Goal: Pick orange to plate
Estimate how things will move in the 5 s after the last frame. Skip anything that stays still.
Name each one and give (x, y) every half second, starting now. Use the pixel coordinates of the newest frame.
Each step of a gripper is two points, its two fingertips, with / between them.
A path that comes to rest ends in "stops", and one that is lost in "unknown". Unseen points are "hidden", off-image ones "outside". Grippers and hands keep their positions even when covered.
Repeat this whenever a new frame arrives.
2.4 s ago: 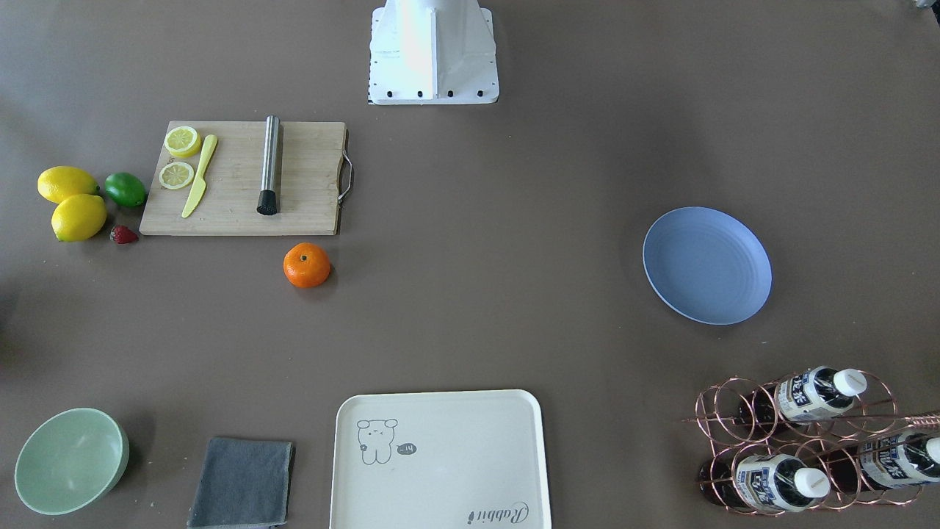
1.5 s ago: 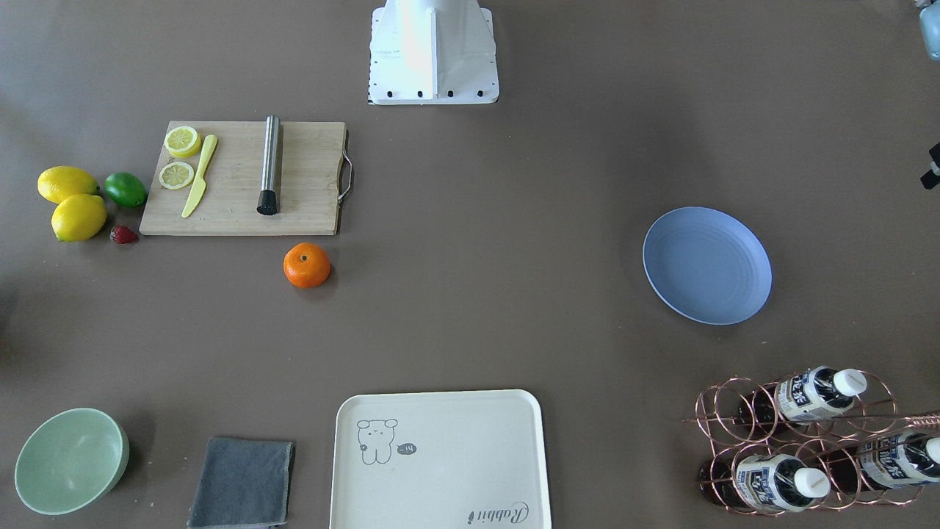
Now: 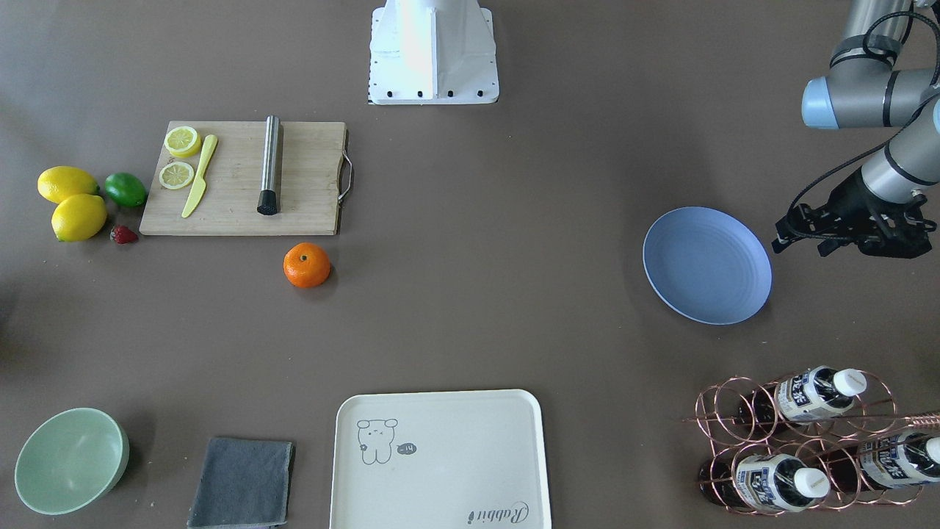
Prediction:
blue plate: (707, 264) (702, 267) (698, 269) (692, 272) (643, 283) (578, 265) (511, 245) (445, 226) (438, 224) stops
orange: (305, 264) (305, 264) (305, 264) (305, 264) (305, 264) (305, 264) (305, 264) (305, 264) (305, 264) (323, 253) (351, 235)
robot's left gripper: (821, 250)/(776, 246) (782, 269)/(746, 267) (762, 273)/(750, 273) (750, 272)/(747, 272) (708, 271)/(706, 271) (598, 243)/(596, 243) (519, 216)/(517, 216) (503, 208)/(501, 208) (497, 205)/(495, 206) (498, 205)/(493, 206) (515, 207)/(486, 210)
robot's right gripper: outside outside outside outside outside (120, 254)/(54, 260) (257, 246)/(201, 248) (314, 239)/(261, 243) (333, 253)/(281, 256) (330, 265)/(281, 267) (333, 262)/(291, 264)

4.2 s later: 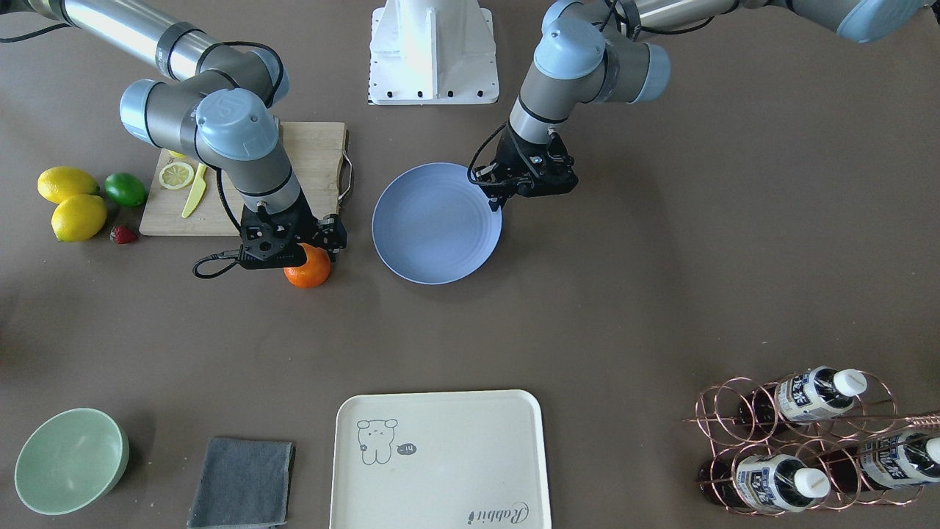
orange: (305, 264) (334, 246) (363, 228) (391, 210) (406, 214) (421, 218) (435, 222) stops
robot's left gripper: (497, 205)/(495, 206) (502, 204)/(488, 206) (533, 216)/(503, 219) (625, 230)/(592, 232) (646, 234)/(613, 235) (650, 235)/(616, 236) (651, 235)/(618, 237) (734, 239)/(696, 240) (912, 220)/(855, 216) outside outside
robot's right gripper: (333, 259)/(282, 262) (328, 266)/(284, 268) (345, 252)/(301, 255) (412, 212)/(370, 212) (445, 209)/(405, 208) (453, 221)/(414, 221) (462, 222)/(412, 223) (391, 212)/(333, 214) (111, 229)/(37, 241) outside outside

